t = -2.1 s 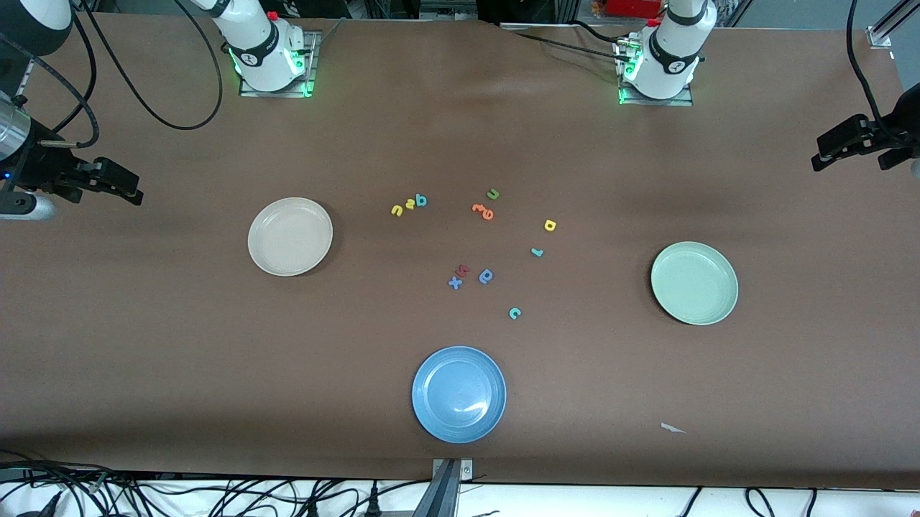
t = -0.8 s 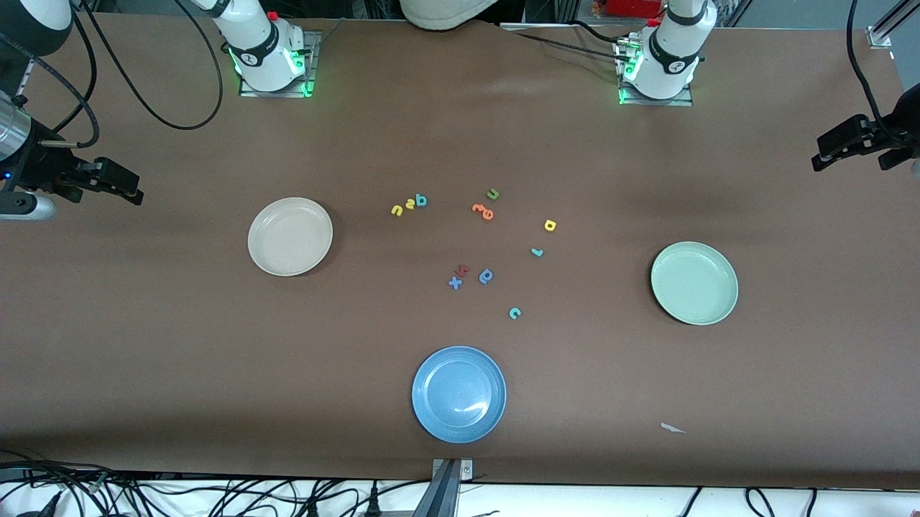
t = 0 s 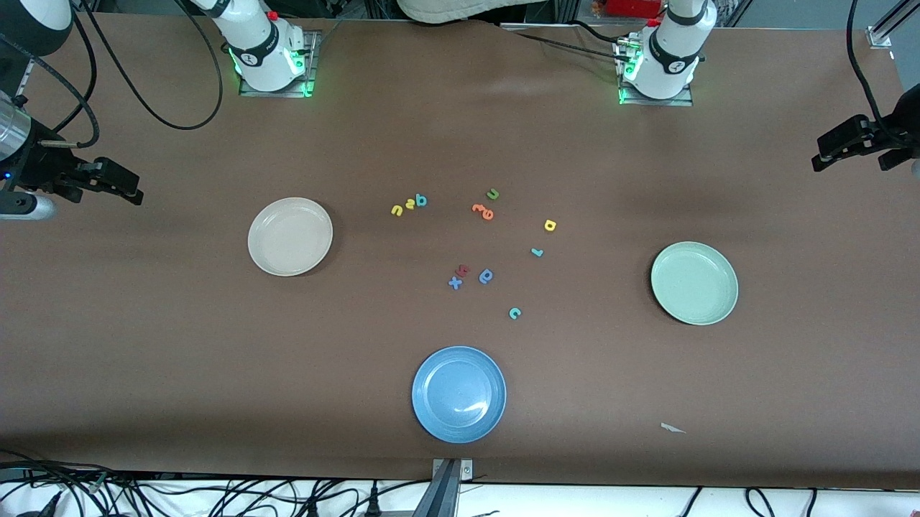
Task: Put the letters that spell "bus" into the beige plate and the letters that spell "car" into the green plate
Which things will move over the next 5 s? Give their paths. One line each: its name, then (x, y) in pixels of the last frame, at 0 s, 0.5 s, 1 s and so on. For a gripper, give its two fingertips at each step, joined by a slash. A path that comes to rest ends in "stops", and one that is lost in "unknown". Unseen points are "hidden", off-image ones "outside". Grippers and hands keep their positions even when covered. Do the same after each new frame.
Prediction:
robot's left gripper: (815, 165)/(878, 164) (815, 168)/(877, 166) (815, 168)/(877, 167) (815, 169)/(877, 167) (815, 169)/(877, 167) (815, 169)/(877, 167) (815, 169)/(877, 167) (815, 169)/(877, 167) (773, 177)/(833, 179) (650, 204)/(703, 210) (583, 228)/(628, 237)

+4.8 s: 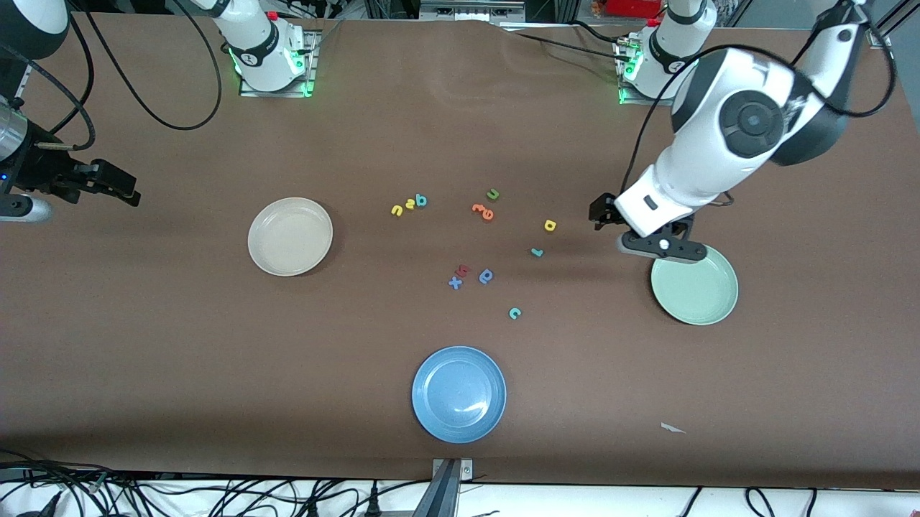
robot's left gripper: (601, 225)/(648, 233) (559, 229)/(601, 236) (535, 234)/(571, 240) (535, 226)/(568, 233) (542, 227)/(567, 232) (541, 225)/(561, 229) (539, 224)/(557, 227) (543, 225)/(553, 227) (558, 235)/(569, 236) (642, 273)/(654, 277) (691, 280)/(703, 285)
robot's right gripper: (81, 199)/(136, 201) (96, 202)/(150, 204) (197, 212)/(247, 213) (296, 216)/(338, 216) (354, 195)/(391, 200) (369, 203)/(403, 206) (374, 208)/(408, 210) (370, 212)/(403, 214) (377, 210)/(410, 211) (380, 213)/(408, 214) (387, 215)/(401, 215)

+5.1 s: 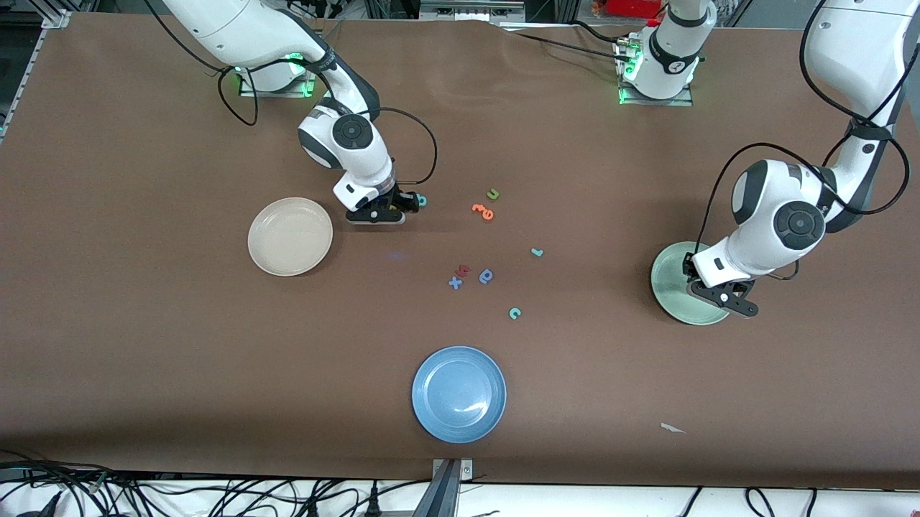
robot's left gripper: (691, 280)/(707, 286) (638, 272)/(676, 285) (546, 250)/(585, 253) (517, 248)/(552, 243) (517, 261)/(547, 249) (520, 260)/(546, 248) (523, 257)/(541, 249) (526, 257)/(538, 252) (530, 257)/(537, 254) (530, 257)/(537, 254) (538, 262)/(545, 259)
robot's right gripper: (387, 215)/(400, 215) (391, 217)/(397, 217) (390, 220)/(391, 220) (371, 229)/(371, 229) (315, 235)/(315, 235) (294, 226)/(304, 226) (282, 225)/(317, 222) (332, 204)/(369, 204) (380, 193)/(415, 194) (379, 208)/(414, 209) (381, 210)/(415, 212)

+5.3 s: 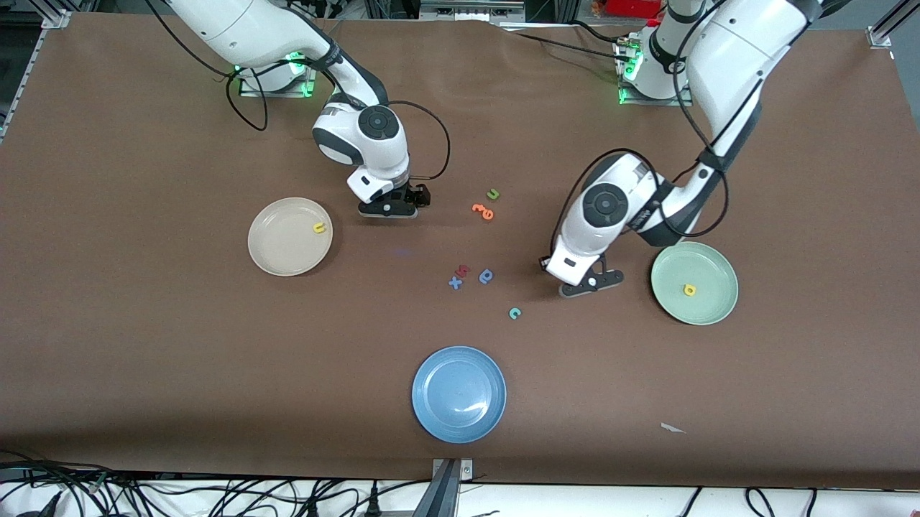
robot's left gripper: (559, 270)/(566, 268) (633, 290)/(641, 290) (696, 297)/(705, 298) (680, 287)/(712, 294) (584, 280)/(625, 279) (528, 285)/(567, 278) (512, 299)/(549, 285) (511, 318)/(545, 301) (508, 325)/(540, 307) (507, 321)/(533, 306) (510, 320)/(529, 309)
robot's right gripper: (381, 207)/(415, 209) (379, 196)/(413, 197) (380, 196)/(413, 197) (386, 200)/(417, 200) (388, 201)/(417, 200) (393, 202)/(415, 201) (398, 203)/(411, 202) (400, 203)/(410, 202) (390, 210)/(401, 210) (346, 224)/(358, 223) (310, 225)/(321, 223)

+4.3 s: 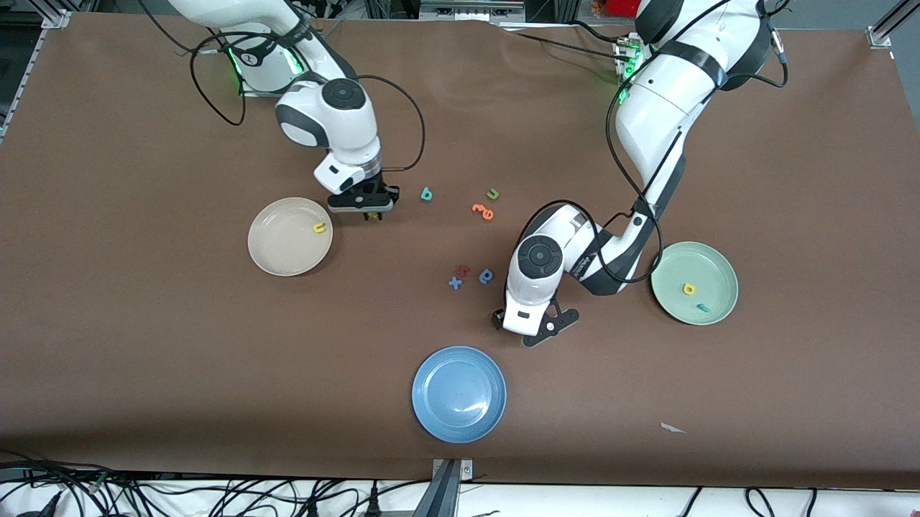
robot's left gripper: (506, 323)/(536, 306) (509, 320)/(530, 308) (511, 319)/(527, 310) (508, 317)/(523, 308) (507, 315)/(521, 307) (510, 314)/(519, 308) (511, 314)/(520, 309) (530, 319)/(540, 314) (576, 328)/(588, 325) (649, 315)/(662, 315) (699, 298)/(713, 299)
robot's right gripper: (371, 218)/(382, 218) (327, 227)/(339, 225) (289, 225)/(301, 222) (286, 225)/(302, 222) (281, 226)/(311, 220) (333, 209)/(364, 209) (393, 193)/(423, 197) (408, 198)/(437, 202) (411, 200)/(435, 203) stops

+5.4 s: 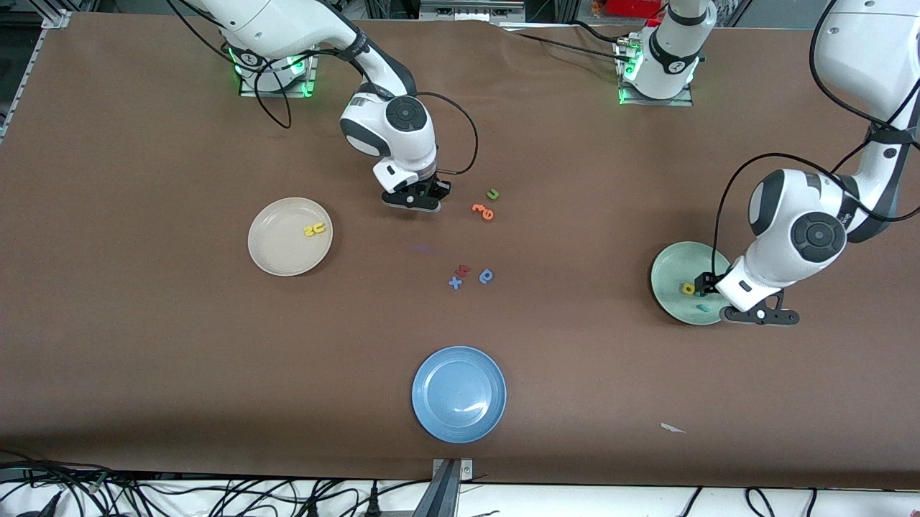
robot's left gripper: (704, 292)/(739, 294) (720, 286)/(766, 287) (752, 253)/(799, 257) (775, 192)/(832, 199) (778, 173)/(840, 180) (774, 175)/(835, 181) stops
robot's right gripper: (420, 201)/(430, 202) (417, 205)/(427, 206) (361, 215)/(372, 216) (288, 232)/(300, 232) (270, 231)/(297, 231) (257, 233)/(298, 233) (212, 223)/(260, 222) (137, 214)/(189, 212) (97, 203)/(152, 201) (93, 200)/(148, 198) (85, 201)/(141, 199)

